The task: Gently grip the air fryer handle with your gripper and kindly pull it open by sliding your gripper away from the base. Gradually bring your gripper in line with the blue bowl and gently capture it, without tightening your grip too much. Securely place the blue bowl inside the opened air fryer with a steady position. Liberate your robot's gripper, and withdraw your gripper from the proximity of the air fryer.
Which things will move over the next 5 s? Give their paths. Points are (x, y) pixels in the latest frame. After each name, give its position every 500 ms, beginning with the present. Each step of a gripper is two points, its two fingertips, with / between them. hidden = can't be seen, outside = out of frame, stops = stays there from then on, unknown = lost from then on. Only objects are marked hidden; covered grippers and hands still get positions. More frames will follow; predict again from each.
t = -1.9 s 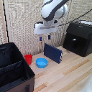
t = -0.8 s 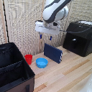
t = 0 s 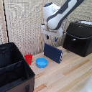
black air fryer basket: (79, 44) (79, 44) (79, 44) (79, 44) (79, 44) (79, 44) (79, 44) (79, 44) (78, 44) (77, 45) (75, 46)
gripper: (55, 41)/(48, 39) (60, 40)/(54, 38) (66, 41)/(59, 39) (69, 41)/(63, 40) (72, 44)/(66, 42) (75, 44)/(69, 42) (76, 44)/(70, 42) (76, 45)/(72, 44) (75, 46)/(72, 45) (72, 47)/(69, 46) (68, 48)/(65, 47)

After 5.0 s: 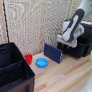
black air fryer basket: (75, 46) (72, 48) (71, 48) stops
gripper: (68, 48)/(65, 47) (64, 50)/(61, 49) (63, 51)/(60, 50) (62, 50)/(59, 48) (64, 43)/(58, 41) (62, 42)/(55, 39) (62, 39)/(54, 38) (59, 41)/(50, 41) (55, 46)/(46, 46) (51, 53)/(43, 53) (51, 59)/(43, 59)

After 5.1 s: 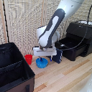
blue bowl: (42, 63) (42, 63) (42, 63) (41, 63) (41, 62) (41, 54) (43, 44) (48, 39) (53, 36) (58, 33) (63, 33)
gripper: (51, 60)/(43, 60) (51, 64)/(43, 65) (51, 64)/(43, 64) (48, 64)/(45, 64) (48, 60)/(47, 60) (48, 52)/(47, 52) (50, 43)/(49, 43) (53, 35)/(53, 35) (58, 31)/(57, 31) (64, 32)/(64, 32) (69, 33)/(68, 33)

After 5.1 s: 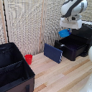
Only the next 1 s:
blue bowl: (64, 33) (68, 36) (67, 41)
gripper: (70, 33)/(70, 33) (73, 36)/(73, 36) (73, 41)/(72, 41)

